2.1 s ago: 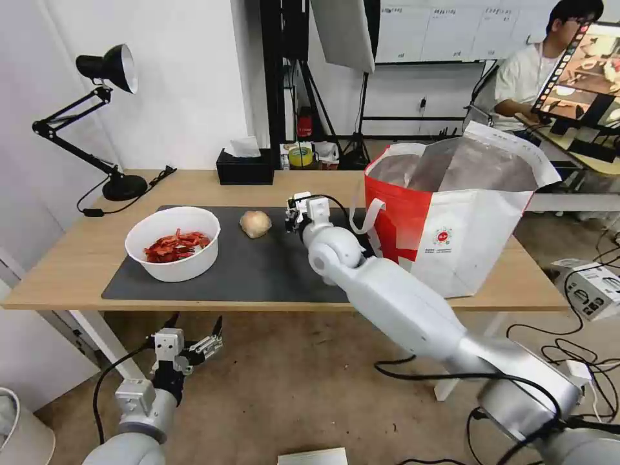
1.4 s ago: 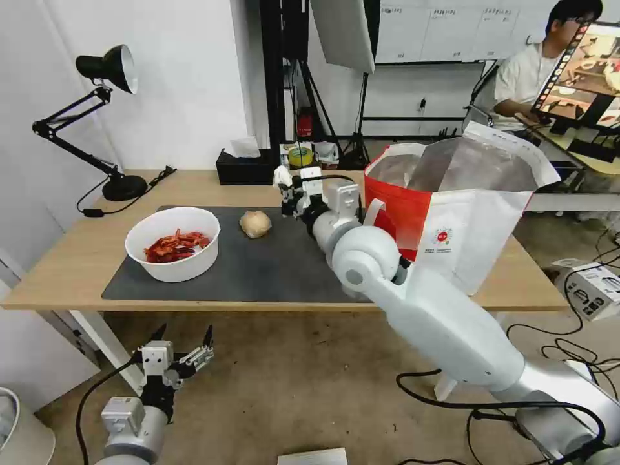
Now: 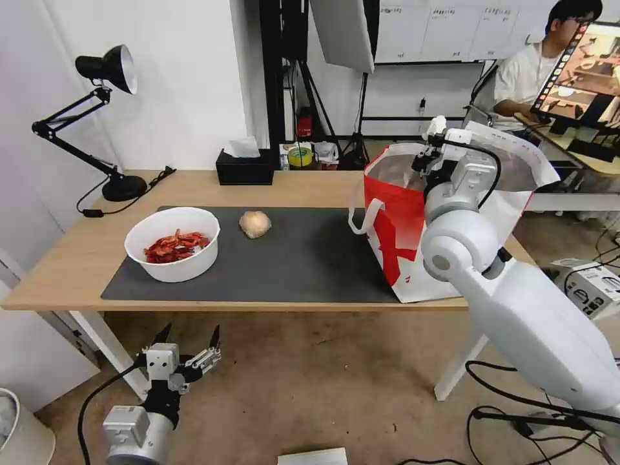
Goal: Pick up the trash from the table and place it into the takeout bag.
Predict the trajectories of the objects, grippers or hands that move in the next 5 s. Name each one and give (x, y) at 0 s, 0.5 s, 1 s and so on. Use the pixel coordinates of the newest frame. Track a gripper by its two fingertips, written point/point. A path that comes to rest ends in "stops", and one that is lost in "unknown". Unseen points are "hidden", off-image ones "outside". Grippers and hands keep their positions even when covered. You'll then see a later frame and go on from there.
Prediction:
robot's left gripper: (170, 327)/(219, 327) (174, 326)/(223, 327) (173, 325)/(223, 326) (173, 325)/(223, 326) (182, 321)/(231, 324) stops
robot's right gripper: (433, 137)/(431, 137) (449, 144)/(420, 140) (449, 148)/(401, 144) (405, 142)/(359, 147) (395, 194)/(353, 211) (386, 271)/(347, 287) (390, 303)/(350, 315) (393, 315)/(351, 323) (390, 312)/(348, 320) (385, 289)/(344, 298) (367, 243)/(330, 256)

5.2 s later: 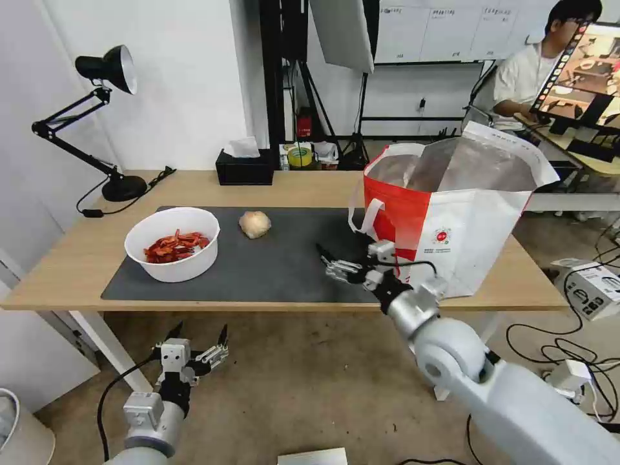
robot's right gripper: (355, 234)/(318, 247) (318, 213)/(281, 225) (305, 206)/(269, 213) (286, 199)/(253, 207) (278, 199)/(246, 208) (274, 199)/(243, 209) (273, 206)/(244, 219) (273, 212)/(245, 226) (272, 215)/(245, 230) (270, 217)/(246, 231) (263, 221)/(253, 226)

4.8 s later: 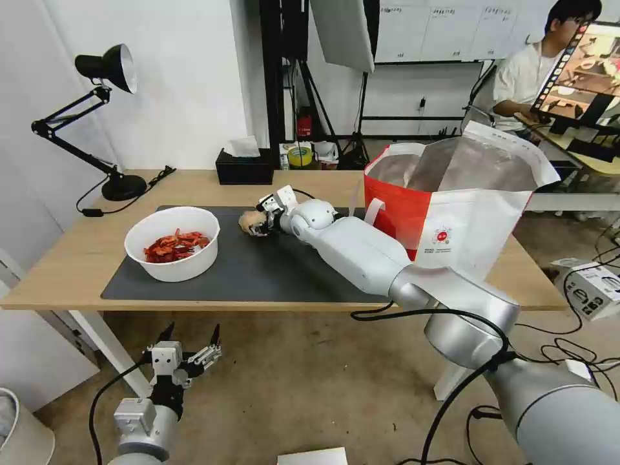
round tan bun: (253, 223) (254, 220) (259, 218) (269, 218) (292, 209) (338, 181) (384, 152) (411, 135) hidden hidden hidden
robot's right gripper: (267, 219)/(252, 228) (260, 225)/(258, 225) (262, 216)/(261, 216) (283, 224)/(282, 224) (278, 225)/(278, 226) (324, 175)/(323, 175) (407, 142)/(407, 142) (415, 149)/(411, 148) (430, 149)/(399, 146) (439, 151)/(389, 147) (397, 154)/(349, 162)

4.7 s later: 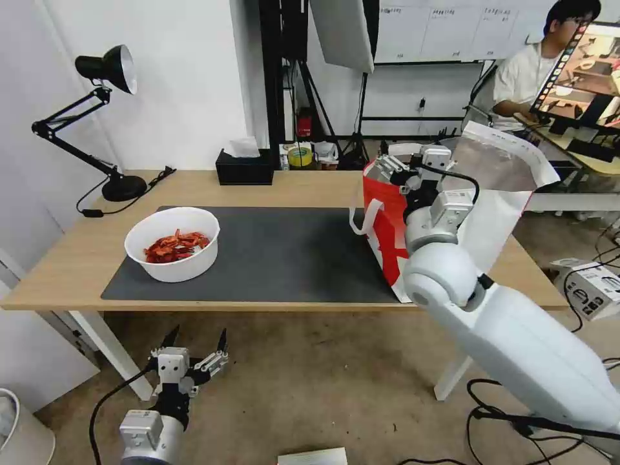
robot's left gripper: (176, 329)/(226, 330) (174, 324)/(224, 324) (165, 325)/(217, 324) (163, 326)/(215, 325) (166, 329)/(218, 328) (167, 329)/(218, 328) (168, 329)/(218, 328) (141, 303)/(194, 300) (102, 250)/(156, 245) (102, 232)/(149, 225) (112, 241)/(153, 230)
robot's right gripper: (433, 141)/(381, 138) (385, 178)/(340, 192) (370, 228)/(330, 249) (379, 279)/(339, 300) (383, 300)/(343, 319) stops

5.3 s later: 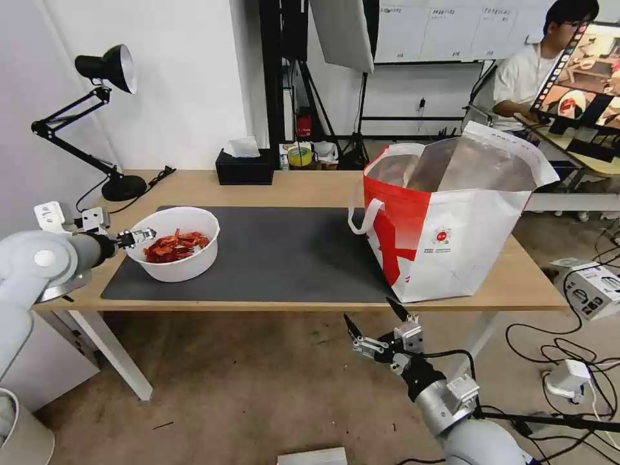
white bowl of crayfish shells: (172, 243) (172, 243) (172, 243) (172, 243) (172, 243) (182, 226) (193, 204) (222, 179) (262, 152) (300, 128) (329, 117)
robot's left gripper: (115, 244)/(155, 231) (118, 249)/(157, 235) (119, 254)/(157, 240) (118, 257)/(155, 243) (131, 253)/(147, 247) (139, 247)/(139, 247) (148, 211)/(148, 211) (182, 167)/(182, 167) (219, 149)/(219, 149) (264, 115)/(264, 115) (278, 109)/(278, 109)

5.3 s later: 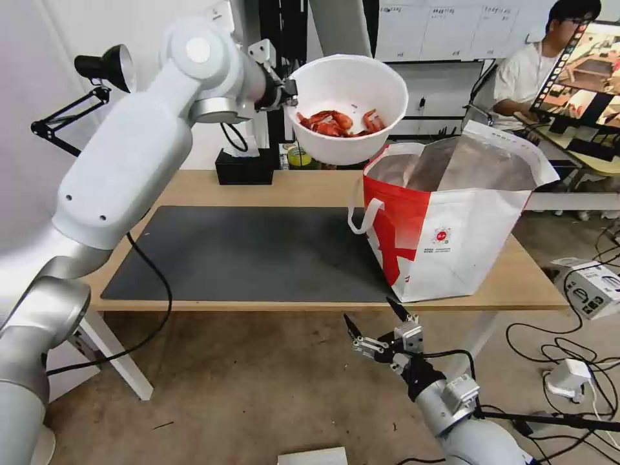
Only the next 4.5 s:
white bowl of crayfish shells: (347, 109) (369, 109) (403, 118) (407, 131) (412, 144) (418, 155) (427, 167) hidden hidden hidden
robot's left gripper: (292, 104)/(293, 104) (322, 99)/(322, 99) (350, 111)/(350, 111) (359, 117)/(359, 117) (362, 132)/(362, 132) (371, 135)/(371, 135) (380, 147)/(380, 147) (383, 161)/(395, 164) (358, 153)/(395, 160) (318, 156)/(360, 157)

